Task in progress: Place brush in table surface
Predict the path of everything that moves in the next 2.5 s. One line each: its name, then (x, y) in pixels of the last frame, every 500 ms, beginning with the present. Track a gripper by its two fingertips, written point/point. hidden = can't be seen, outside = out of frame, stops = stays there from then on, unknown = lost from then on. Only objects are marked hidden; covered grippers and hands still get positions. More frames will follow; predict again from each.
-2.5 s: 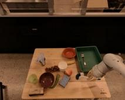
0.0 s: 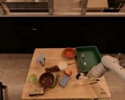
white dish brush with black bristles: (87, 78) (86, 80) (86, 82) (85, 83) (85, 84) (87, 91)
robot's right gripper: (87, 81)/(86, 78) (87, 81)/(87, 80) (86, 83)/(86, 82) (87, 88)/(83, 81) (89, 91)/(82, 78) (90, 90)/(84, 77)

